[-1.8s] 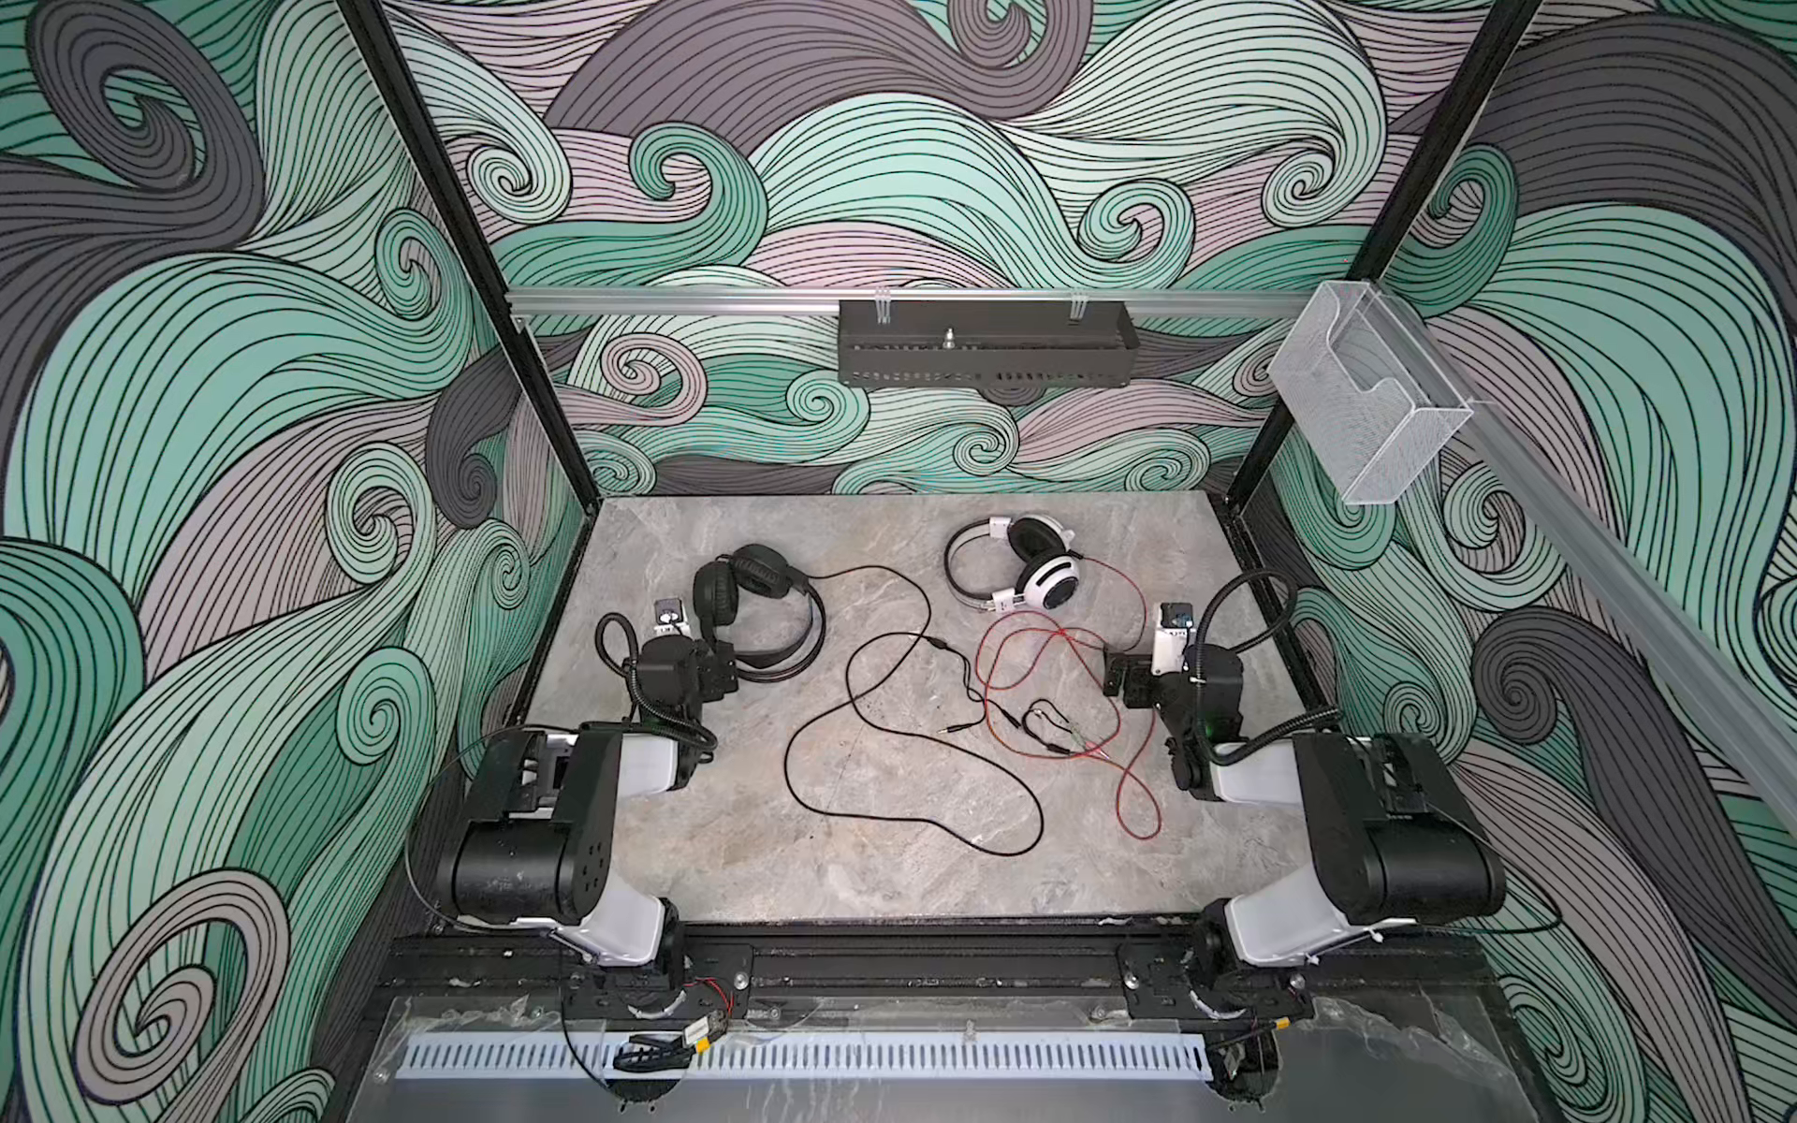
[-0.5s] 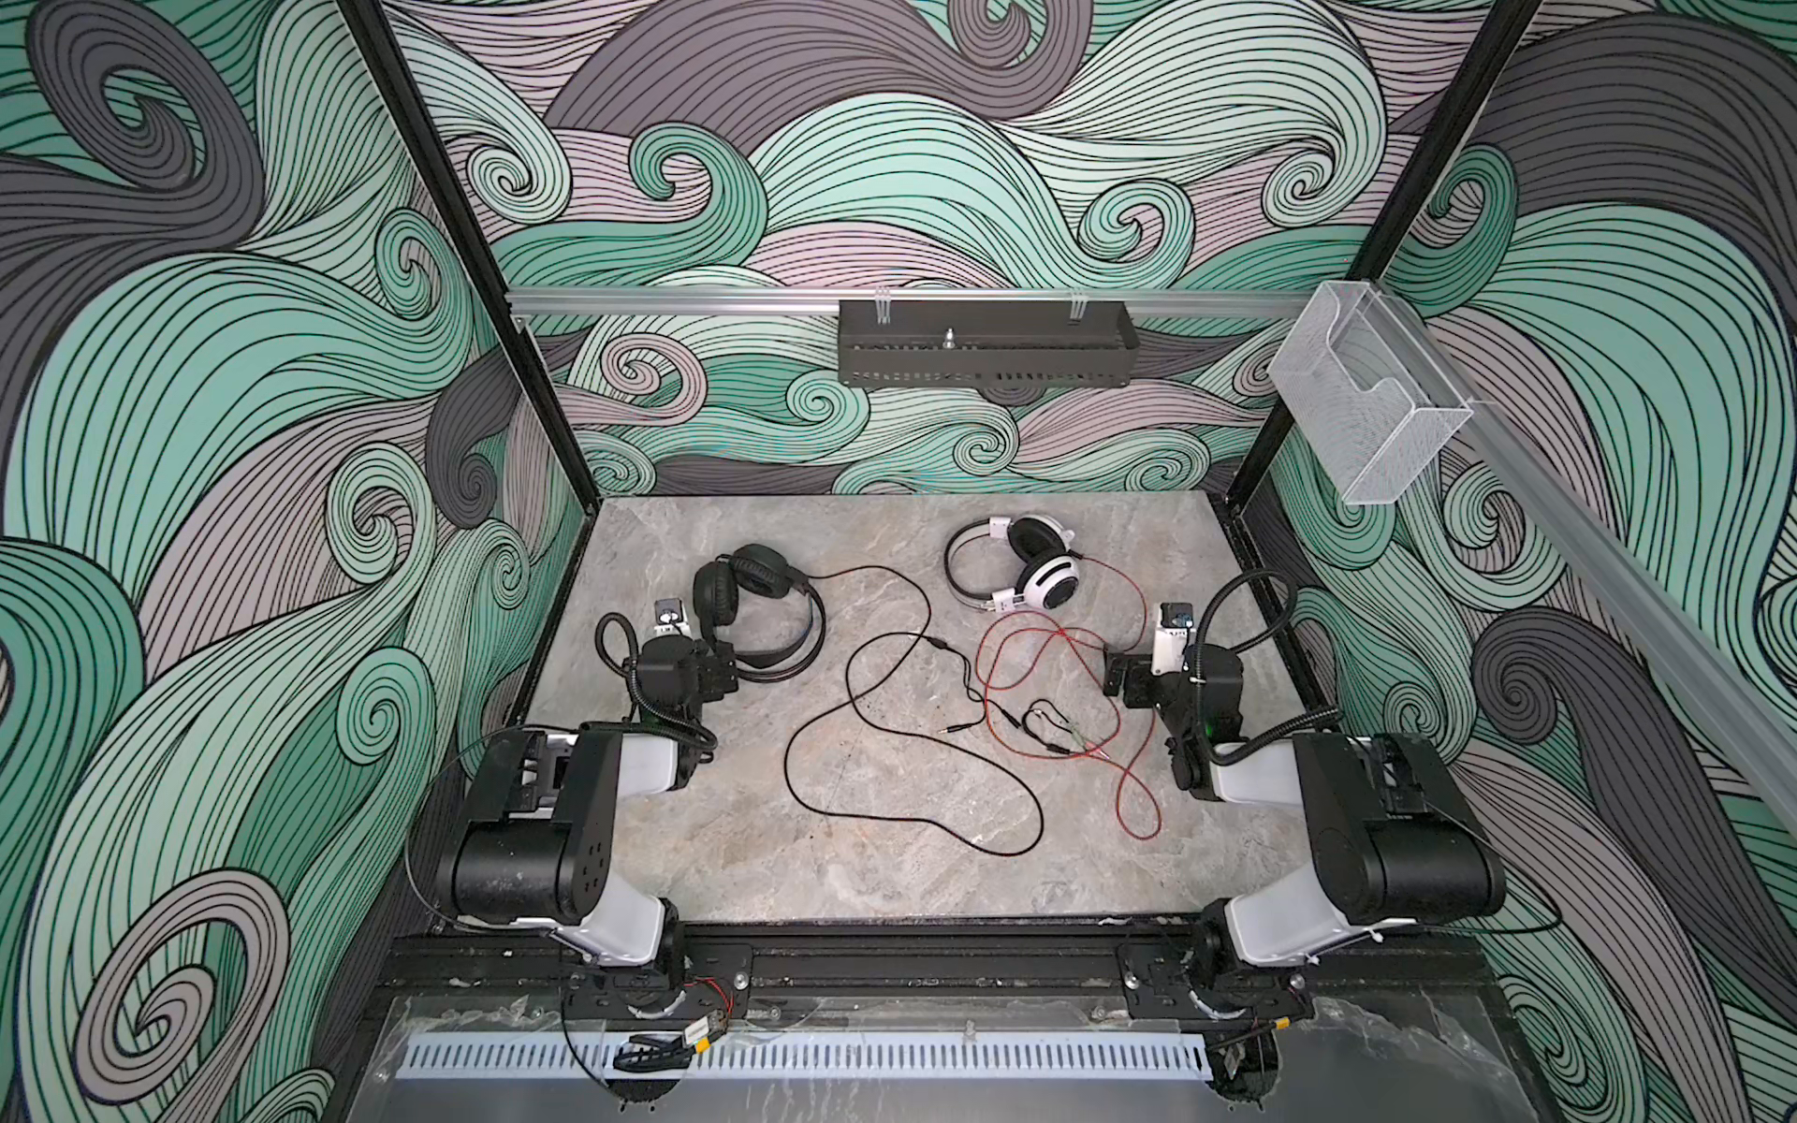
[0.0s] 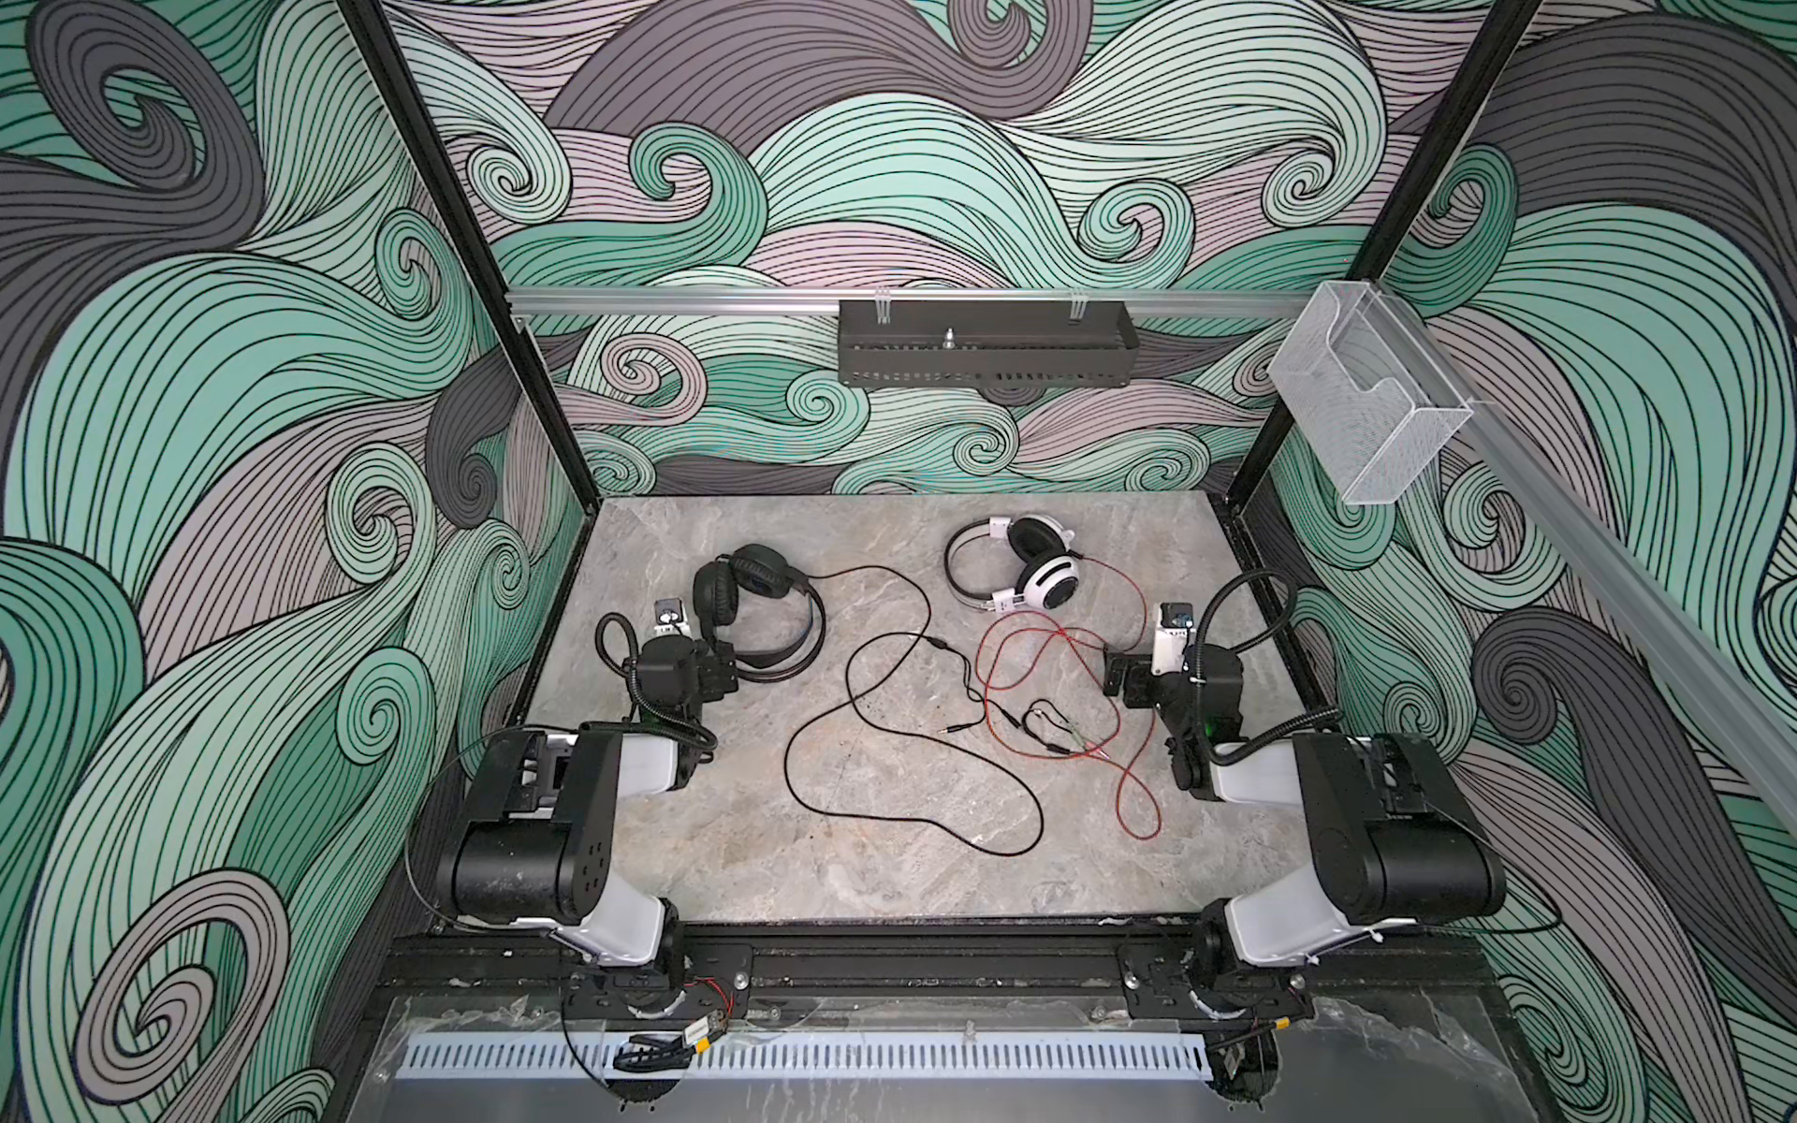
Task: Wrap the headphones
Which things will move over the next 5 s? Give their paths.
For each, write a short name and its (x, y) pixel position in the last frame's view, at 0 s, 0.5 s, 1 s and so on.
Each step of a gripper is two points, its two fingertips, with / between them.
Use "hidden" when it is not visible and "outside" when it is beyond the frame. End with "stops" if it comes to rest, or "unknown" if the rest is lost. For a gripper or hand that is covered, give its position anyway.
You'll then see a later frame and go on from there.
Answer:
robot's left gripper: (651, 655)/(717, 646) (649, 656)/(716, 646) (652, 657)/(718, 648) (651, 658)/(717, 649) (637, 634)/(707, 623) (651, 638)/(715, 609) (745, 638)/(810, 619) (753, 653)/(814, 645) (765, 644)/(823, 645) (775, 639)/(822, 644) (786, 670)/(820, 674)
robot's right gripper: (1107, 647)/(1171, 645) (1107, 647)/(1171, 645) (1107, 647)/(1171, 645) (1107, 647)/(1171, 645) (1112, 617)/(1182, 615) (1092, 571)/(1164, 576) (1047, 618)/(1116, 615) (1041, 664)/(1109, 651) (1040, 669)/(1109, 650) (1030, 661)/(1096, 638) (1030, 660)/(1095, 636)

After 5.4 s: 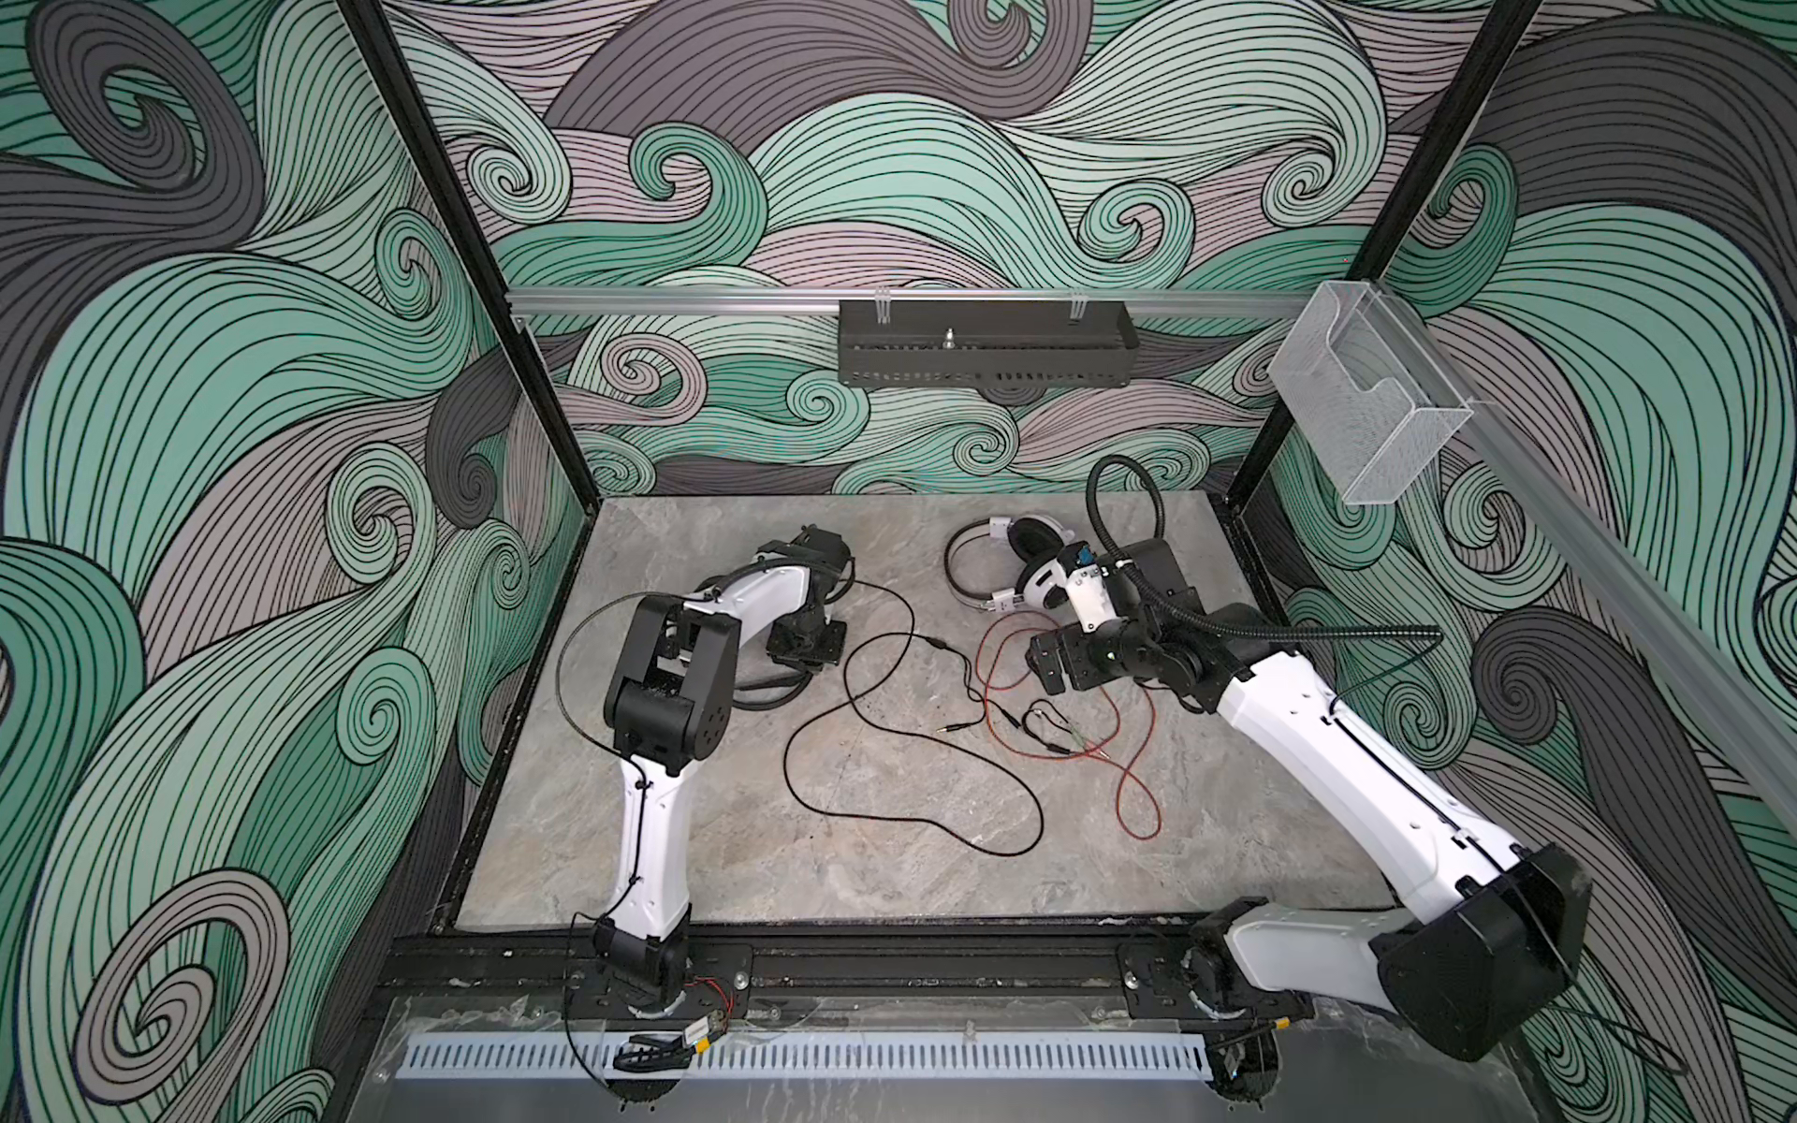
black and blue headphones: (758, 637) (769, 623) (837, 620) (941, 654) (995, 696) (980, 699) (951, 690) (916, 703) (882, 716) stops
robot's left gripper: (812, 673)/(818, 673) (830, 637)/(834, 637) (898, 604)/(901, 603) (994, 623)/(996, 621) (1059, 683)/(1061, 681) (1017, 683)/(1023, 675) (922, 674)/(940, 643) (835, 708)/(868, 665) (777, 698)/(829, 667) (785, 756)/(847, 737) (797, 759)/(841, 741)
robot's right gripper: (1029, 660)/(1095, 636) (1018, 647)/(1079, 618) (1035, 629)/(1096, 582) (1080, 668)/(1148, 617) (1102, 654)/(1179, 615) (1105, 651)/(1184, 614) (1094, 642)/(1171, 604) stops

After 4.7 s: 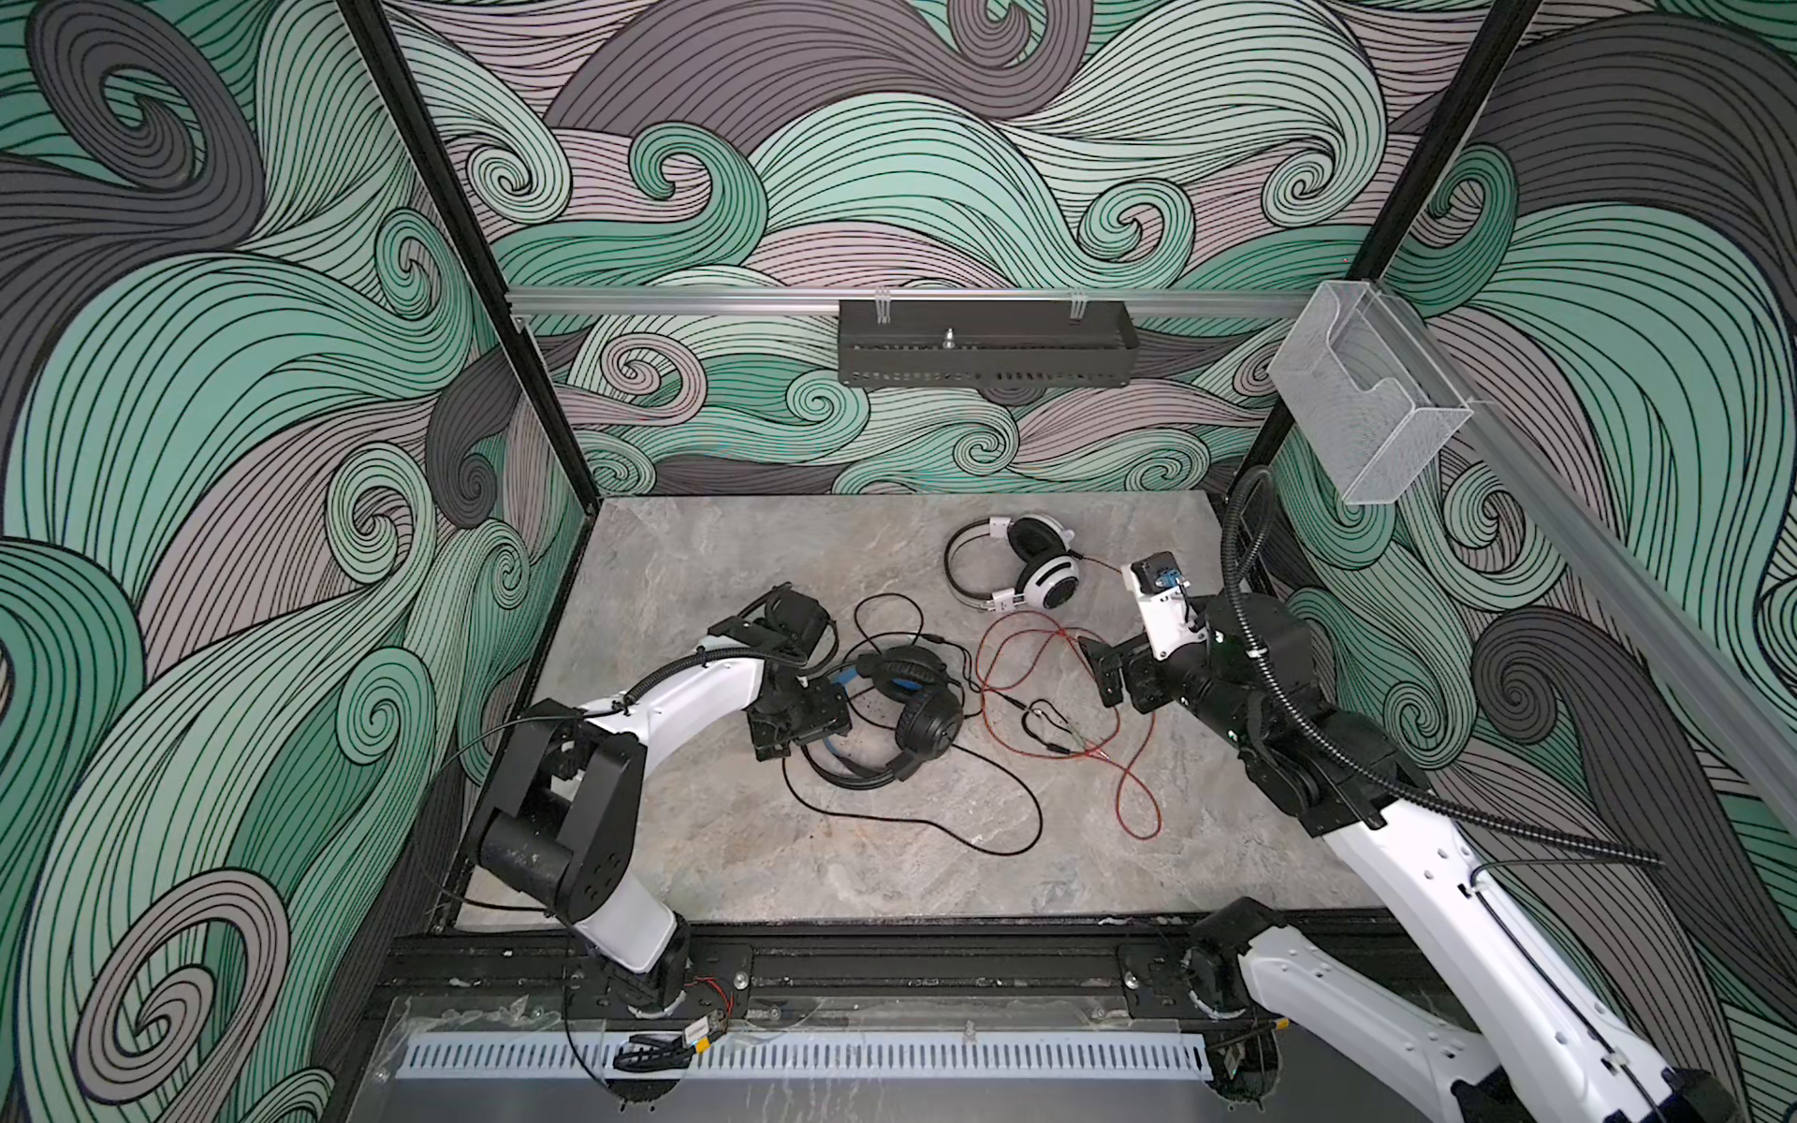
black and blue headphones: (882, 716) (882, 716) (890, 707) (903, 654) (916, 601) (932, 550) (940, 532) (941, 515) (941, 493) (874, 479) (806, 541)
black headphone cable: (910, 736) (910, 736) (910, 736) (912, 736) (914, 736) (915, 736) (921, 730) (926, 725) (934, 719) (955, 707) (977, 707)
robot's left gripper: (790, 753)/(843, 734) (804, 752)/(841, 737) (813, 739)/(814, 738) (831, 638)/(833, 639) (827, 526)/(830, 526) (828, 507)/(831, 507) (835, 495)/(838, 495) (832, 481)/(835, 482) (828, 471)/(830, 471) (759, 476)/(762, 475) (690, 565)/(693, 564)
robot's right gripper: (1083, 640)/(1158, 605) (1080, 640)/(1155, 607) (1067, 645)/(1139, 614) (1063, 664)/(1126, 616) (1048, 668)/(1098, 611) (1007, 665)/(1046, 616) (984, 641)/(1015, 604) (969, 642)/(994, 611) (967, 646)/(981, 628) (1015, 656)/(1016, 655) (1095, 636)/(1097, 635)

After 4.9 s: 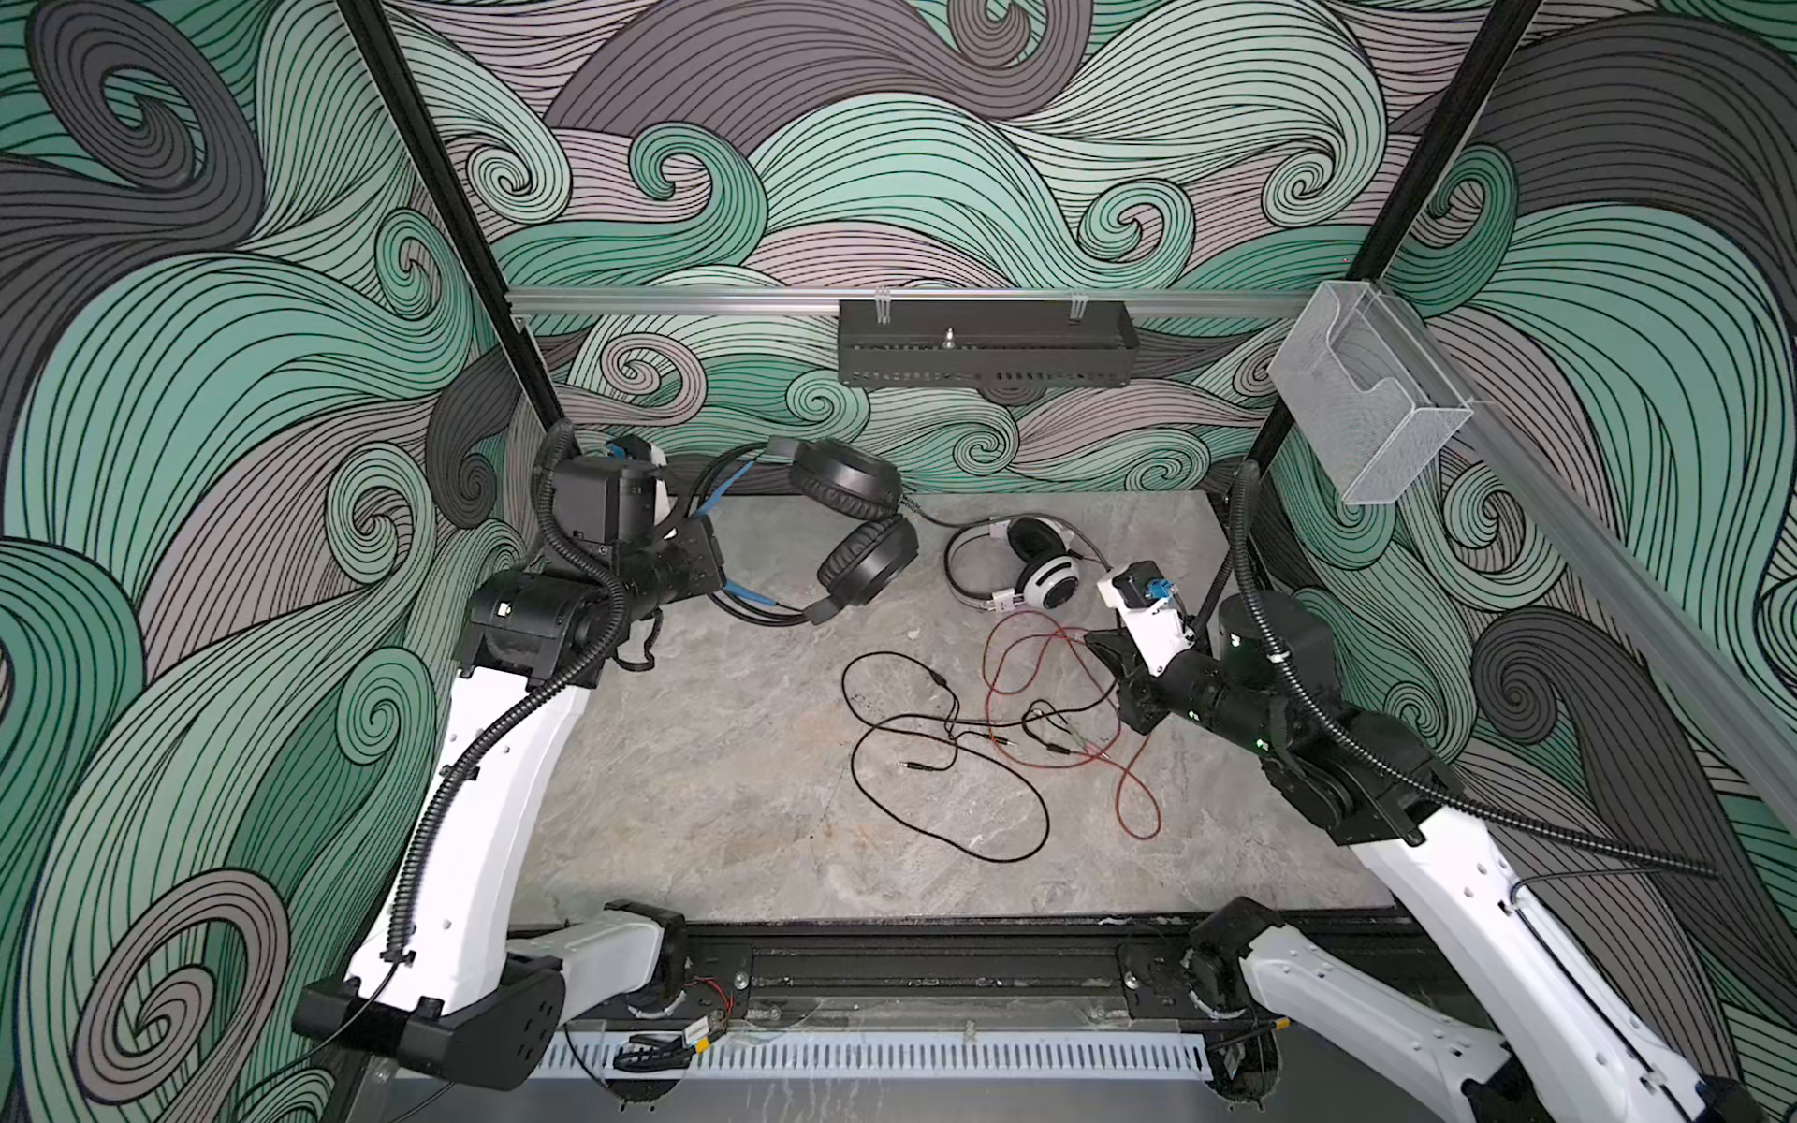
black and blue headphones: (809, 531) (795, 582) (850, 642) (923, 706) (954, 743) (964, 752) (977, 755) (989, 706) (1002, 655) (1011, 615) (1011, 593)
black headphone cable: (977, 705) (977, 714) (961, 727) (957, 737) (960, 738) (962, 736) (965, 733) (964, 722) (955, 722) stops
robot's left gripper: (704, 547)/(706, 546) (685, 596)/(688, 596) (757, 619)/(760, 620) (837, 640)/(839, 641) (879, 657)/(880, 659) (890, 657)/(892, 659) (897, 662)/(899, 663) (906, 604)/(908, 605) (916, 552)/(919, 554) (911, 549)/(913, 550) (904, 537)/(906, 538)
robot's right gripper: (1086, 640)/(1088, 638) (1117, 613)/(1119, 612) (1018, 615)/(1019, 613) (974, 630)/(974, 628) (983, 617)/(983, 615) (1000, 619)/(1005, 607) (1009, 628)/(1031, 587) (998, 655)/(1039, 591) (962, 636)/(1002, 584) (946, 615)/(984, 577) (933, 611)/(965, 585)

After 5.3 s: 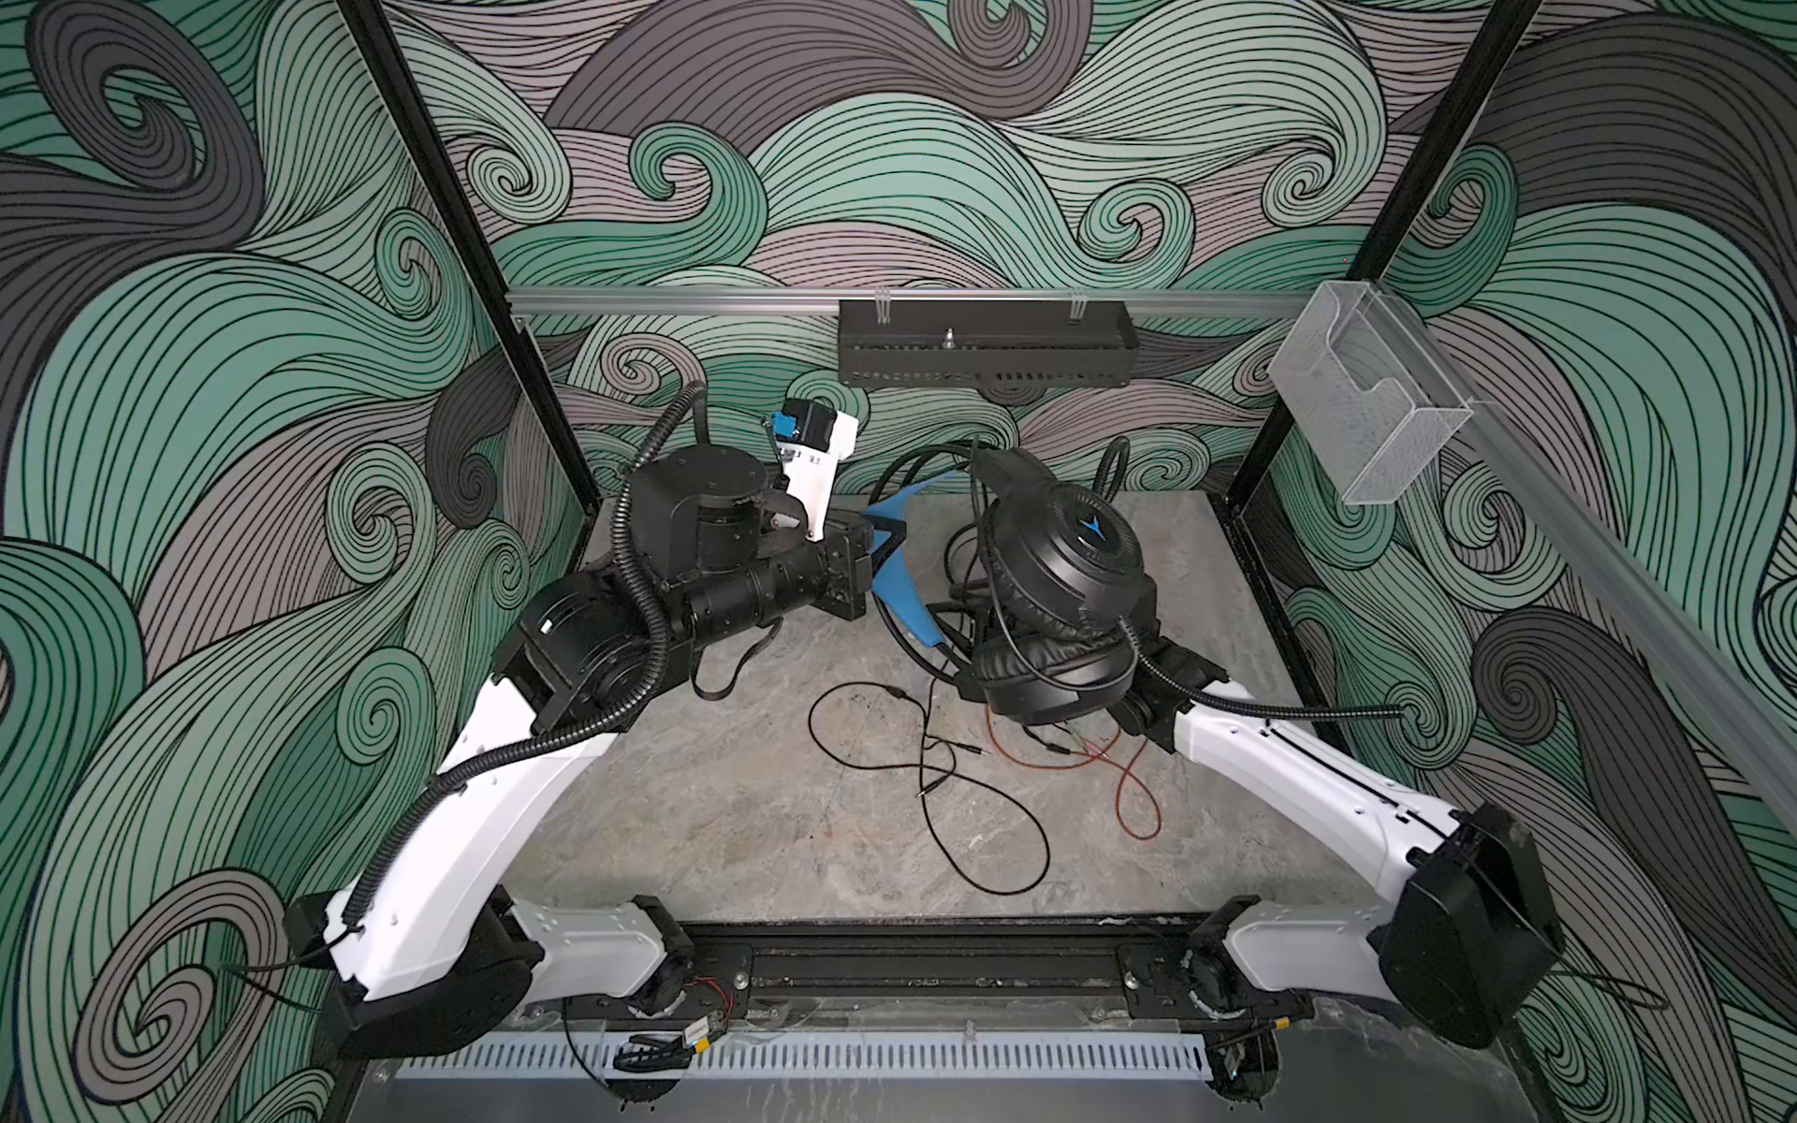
black and blue headphones: (1011, 584) (1002, 565) (981, 535) (941, 489) (913, 486) (916, 529) (919, 572) (920, 591) (917, 574) (903, 469) (889, 364)
black headphone cable: (943, 716) (940, 711) (936, 705) (929, 700) (930, 708) (933, 732) (936, 756) (938, 767) (938, 762) (937, 744) (935, 725)
robot's left gripper: (901, 530)/(903, 531) (890, 524)/(893, 524) (879, 523)/(881, 523) (824, 499)/(826, 498) (790, 495)/(793, 494) (796, 512)/(799, 511) (815, 552)/(818, 553) (809, 564)/(812, 565) (795, 569)/(798, 569) (757, 439)/(759, 439) (743, 350)/(746, 349)
robot's right gripper: (926, 610)/(950, 591) (929, 628)/(937, 623) (935, 640)/(938, 638) (956, 674)/(957, 673) (958, 728)/(959, 726) (951, 720)/(952, 718) (931, 665)/(931, 662) (938, 651)/(939, 648) (917, 687)/(918, 684) (919, 681)/(920, 679) (937, 629)/(938, 627)

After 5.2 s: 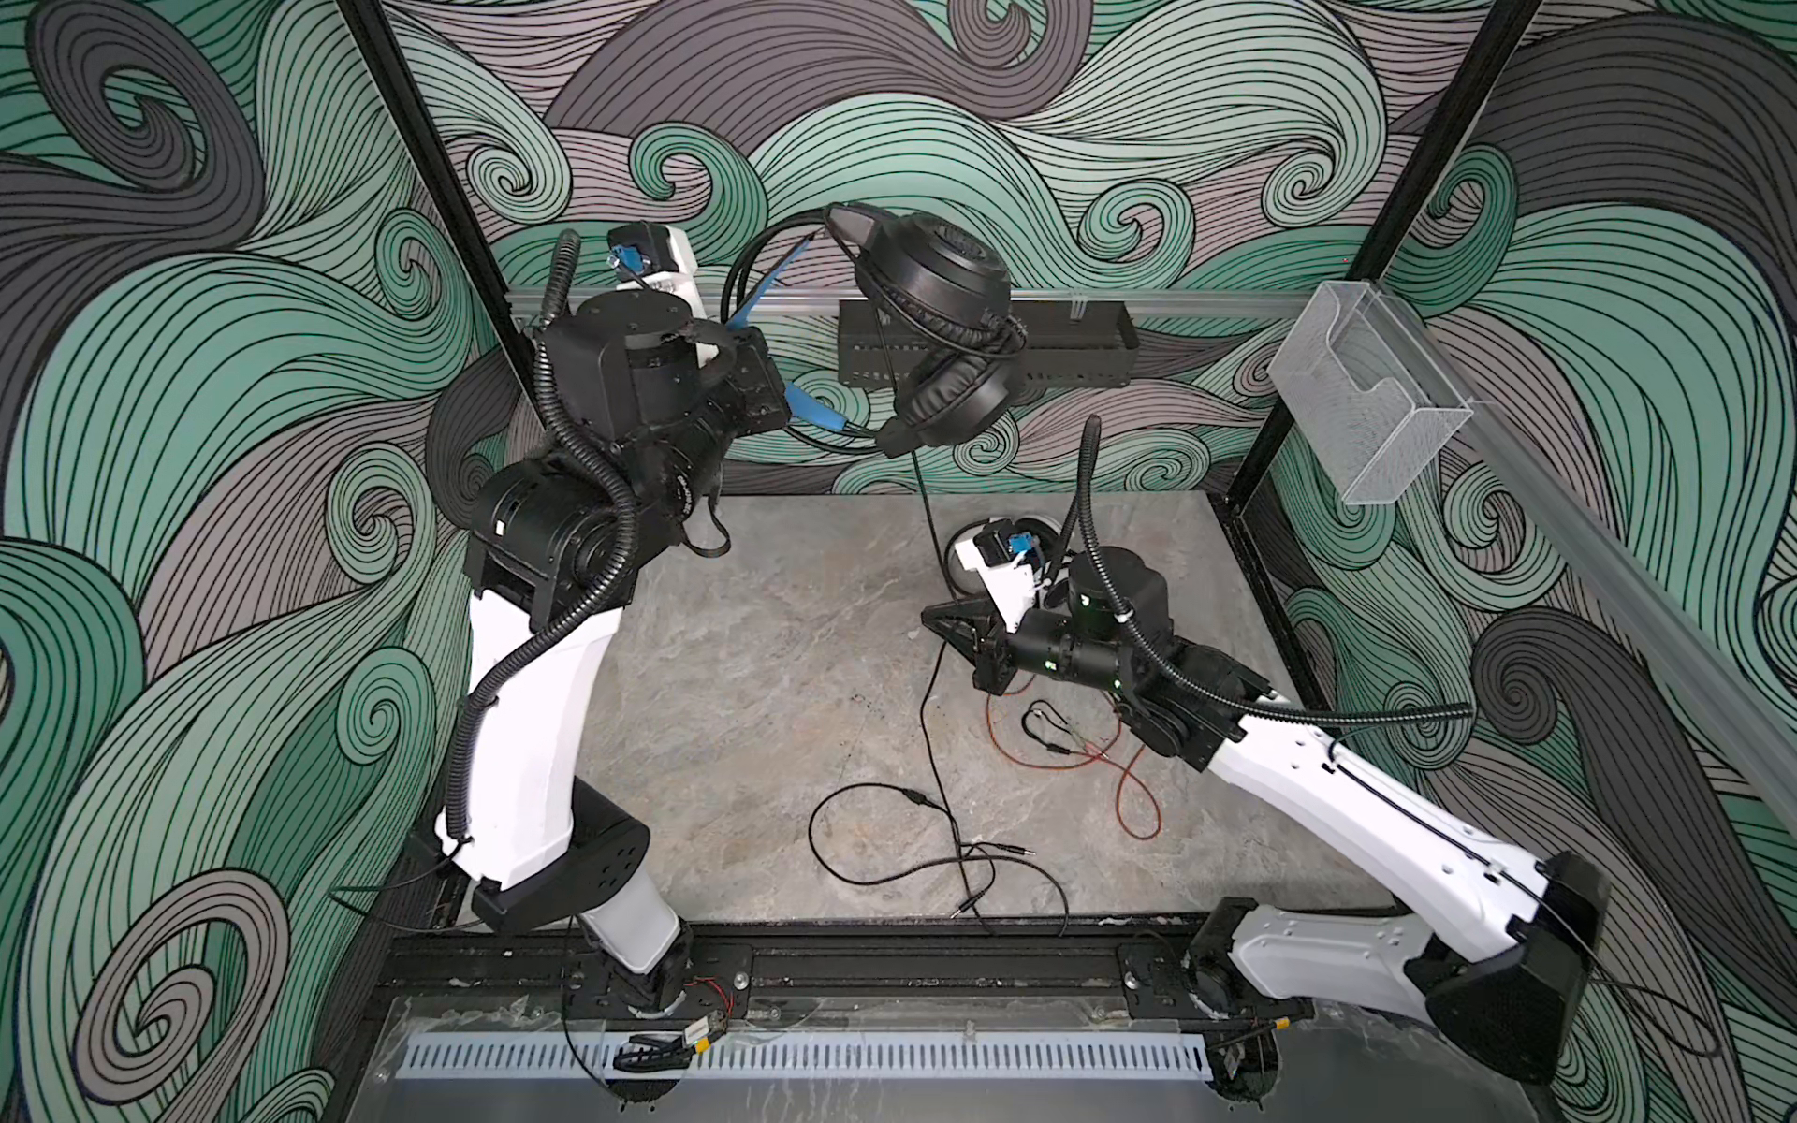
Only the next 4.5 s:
black and blue headphones: (884, 328) (897, 333) (904, 338) (890, 343) (893, 419) (907, 541) (921, 663) (930, 692) (936, 707) (917, 685)
black headphone cable: (935, 719) (930, 705) (927, 694) (927, 698) (932, 721) (942, 758) (952, 795) stops
robot's left gripper: (748, 341)/(751, 340) (776, 355)/(779, 354) (785, 362)/(788, 361) (775, 368)/(778, 367) (756, 426)/(758, 425) (799, 531)/(802, 531) (832, 593)/(834, 594) (848, 617)/(851, 619) (859, 632)/(861, 633) (806, 607)/(808, 609)
robot's right gripper: (923, 617)/(924, 616) (896, 603)/(897, 603) (882, 612)/(886, 608) (884, 635)/(885, 634) (915, 717)/(916, 716) (945, 649)/(946, 646) (953, 636)/(954, 634) (902, 646)/(903, 643) (918, 622)/(919, 620) (944, 617)/(945, 615)

